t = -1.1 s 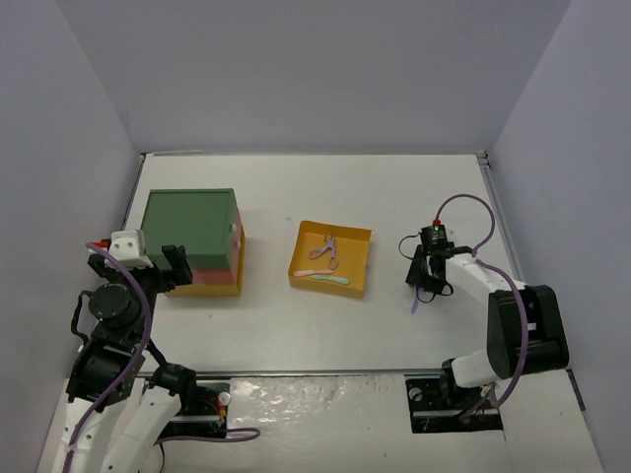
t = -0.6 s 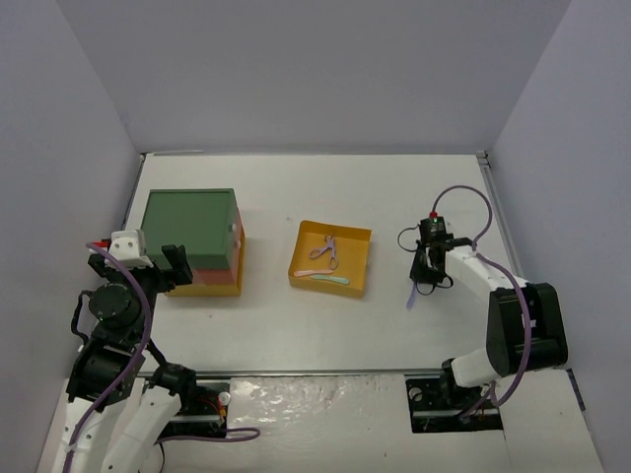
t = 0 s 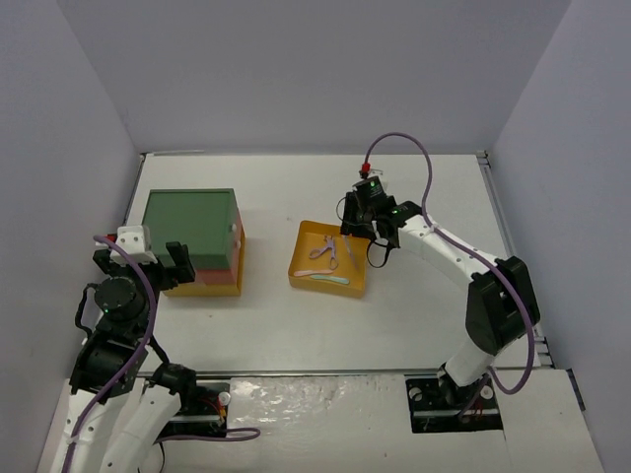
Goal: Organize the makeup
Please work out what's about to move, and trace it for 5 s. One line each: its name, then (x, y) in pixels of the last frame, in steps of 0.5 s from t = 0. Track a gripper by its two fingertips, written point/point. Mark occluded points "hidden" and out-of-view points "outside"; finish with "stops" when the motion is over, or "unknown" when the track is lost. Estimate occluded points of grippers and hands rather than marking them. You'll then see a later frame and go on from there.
purple eyebrow razor: (350, 252) (349, 260) (347, 259) (343, 260) (337, 260) (321, 261) (307, 255) (302, 254) (296, 255) (289, 254) (280, 253)
yellow drawer: (330, 258) (329, 258) (326, 257) (321, 258) (317, 259) (302, 260) (283, 254) (279, 255) (273, 256) (265, 257) (257, 257)
purple eyelash curler: (325, 251) (324, 251) (322, 251) (318, 251) (314, 253) (300, 256) (286, 250) (282, 251) (278, 251) (270, 251) (260, 252)
pink eyebrow razor: (314, 272) (313, 272) (310, 272) (306, 273) (303, 275) (295, 281) (284, 275) (279, 276) (275, 277) (267, 277) (259, 279)
mint green eyebrow razor: (329, 279) (329, 278) (326, 278) (322, 278) (320, 280) (311, 284) (298, 276) (293, 278) (288, 278) (280, 278) (272, 279)
robot's left gripper: (144, 247)/(186, 243) (144, 247)/(186, 243) (163, 244)/(203, 243) (172, 230)/(211, 229) (172, 229)/(211, 227) (179, 232)/(216, 230) stops
robot's right gripper: (346, 230)/(356, 231) (369, 244)/(380, 246) (365, 245)/(370, 246) (360, 244)/(368, 245) (356, 251)/(362, 252) (340, 257)/(341, 257) (321, 249)/(322, 249) (317, 250)/(318, 250) (311, 249)/(312, 249) (304, 253)/(305, 253) (291, 248)/(291, 248)

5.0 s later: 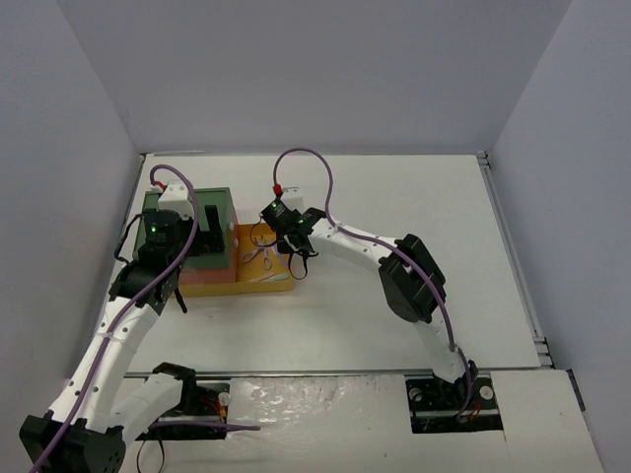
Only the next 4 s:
yellow drawer: (256, 257) (247, 259) (246, 260) (233, 260) (208, 260) (205, 258) stops
robot's left gripper: (183, 229)/(220, 228) (183, 229)/(220, 228) (183, 229)/(220, 228) (184, 229)/(221, 228) (187, 227)/(223, 226) (185, 227)/(222, 227) (144, 220)/(188, 218) (85, 259)/(138, 252) (70, 293)/(123, 283)
robot's right gripper: (290, 248)/(290, 248) (266, 250)/(282, 248) (302, 234)/(318, 233) (282, 253)/(297, 251) (243, 250)/(257, 247) (255, 253)/(272, 248) (367, 184)/(407, 183) (467, 214)/(514, 224) (485, 228)/(533, 238)

